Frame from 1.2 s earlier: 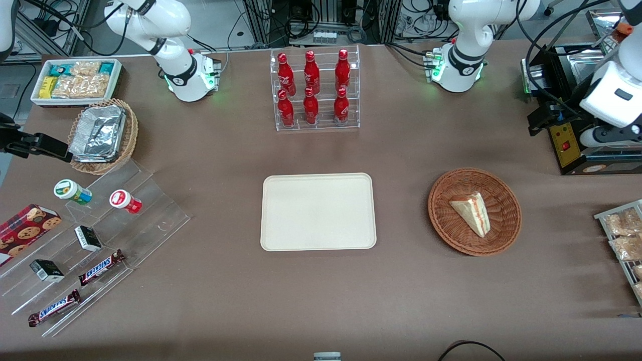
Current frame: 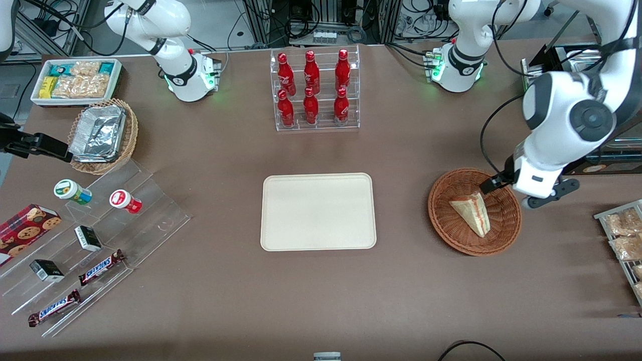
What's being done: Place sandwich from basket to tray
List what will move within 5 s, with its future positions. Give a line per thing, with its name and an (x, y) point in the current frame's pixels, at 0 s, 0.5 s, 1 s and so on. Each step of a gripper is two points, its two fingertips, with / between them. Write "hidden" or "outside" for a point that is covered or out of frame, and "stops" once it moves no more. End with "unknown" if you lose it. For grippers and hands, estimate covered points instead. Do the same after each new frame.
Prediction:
triangular sandwich: (473, 213) (473, 213) (473, 213) (474, 213) (456, 212) (408, 210) (363, 210) (341, 216) stops
gripper: (486, 191)/(514, 177) (468, 203)/(492, 190) (462, 206)/(482, 193) (469, 203)/(475, 198) (461, 197)/(465, 195) (410, 185)/(414, 184) (361, 193)/(365, 193) (339, 202)/(344, 202) (335, 204)/(345, 204) (330, 203)/(359, 200) (382, 214)/(415, 211)

